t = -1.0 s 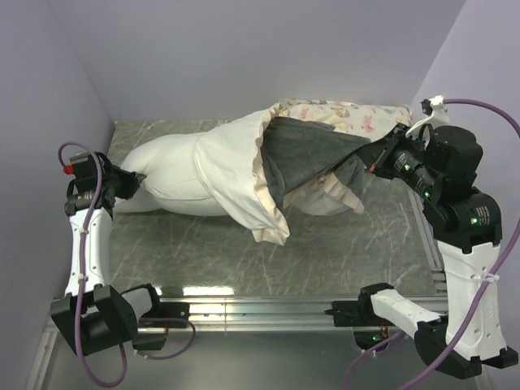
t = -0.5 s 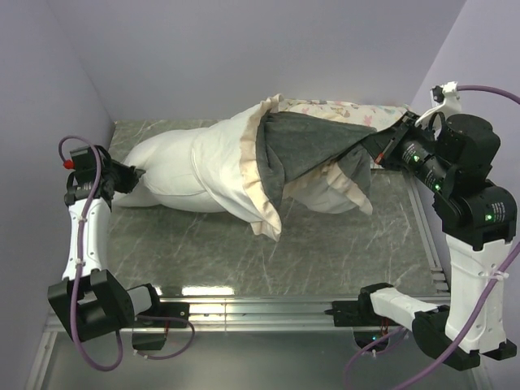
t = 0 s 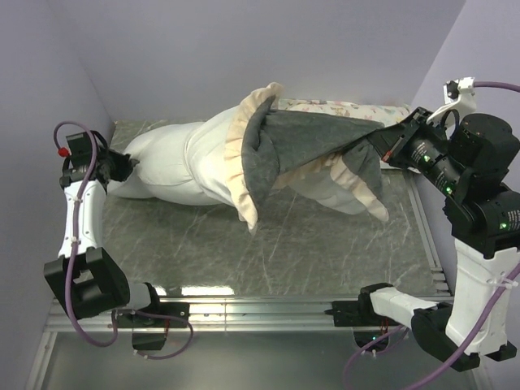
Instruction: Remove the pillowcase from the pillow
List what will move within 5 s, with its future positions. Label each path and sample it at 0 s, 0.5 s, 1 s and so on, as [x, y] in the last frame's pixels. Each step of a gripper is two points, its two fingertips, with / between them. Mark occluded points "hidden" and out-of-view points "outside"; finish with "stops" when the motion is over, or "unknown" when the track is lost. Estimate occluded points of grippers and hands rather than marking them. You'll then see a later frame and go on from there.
white pillow: [197, 161] [195, 157] [194, 154] [193, 155] [199, 164] [208, 181] [210, 184] [210, 184] [207, 182] [198, 178] [191, 177]
gray and cream ruffled pillowcase: [281, 156] [283, 154] [284, 153] [284, 156] [293, 178] [308, 205] [308, 209] [304, 209] [296, 209] [288, 211] [288, 212]
robot's left gripper: [135, 162]/[135, 162] [132, 156]/[132, 156] [130, 154]/[130, 154] [130, 155]/[130, 155] [135, 155]/[136, 153] [169, 172]/[188, 157] [218, 203]/[229, 196] [226, 196]/[226, 196] [220, 194]/[220, 194] [194, 183]/[194, 183] [197, 184]/[197, 184]
robot's right gripper: [372, 132]/[372, 132] [372, 132]/[372, 132] [380, 133]/[380, 133] [383, 136]/[383, 136] [381, 146]/[381, 146] [345, 176]/[346, 177] [307, 181]/[333, 183] [259, 211]/[285, 204] [289, 207]/[290, 207] [317, 198]/[322, 198] [241, 235]/[263, 226]

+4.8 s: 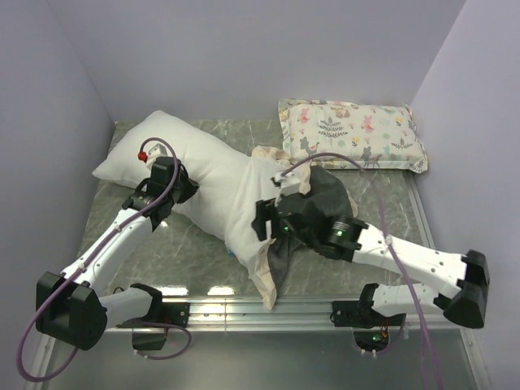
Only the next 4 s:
white pillow: [192, 176] [190, 178] [188, 179] [189, 186] [192, 192] [189, 180] [188, 175] [195, 179] [195, 179]
gray and cream ruffled pillowcase: [286, 213] [291, 212] [297, 216] [315, 213] [342, 201] [335, 209] [336, 221] [340, 223] [340, 223]
robot's left gripper: [197, 184]/[197, 184] [198, 184]/[198, 184] [186, 179]/[186, 179] [178, 180]/[178, 180] [167, 168]/[167, 168] [181, 162]/[181, 162] [194, 165]/[194, 165] [200, 185]/[221, 174] [182, 193]/[207, 184]
robot's right gripper: [253, 223]/[274, 216] [257, 229]/[257, 229] [292, 222]/[292, 222] [336, 191]/[336, 191] [376, 153]/[376, 153] [352, 177]/[352, 177] [307, 236]/[310, 236] [306, 190]/[330, 190] [301, 184]/[327, 184]

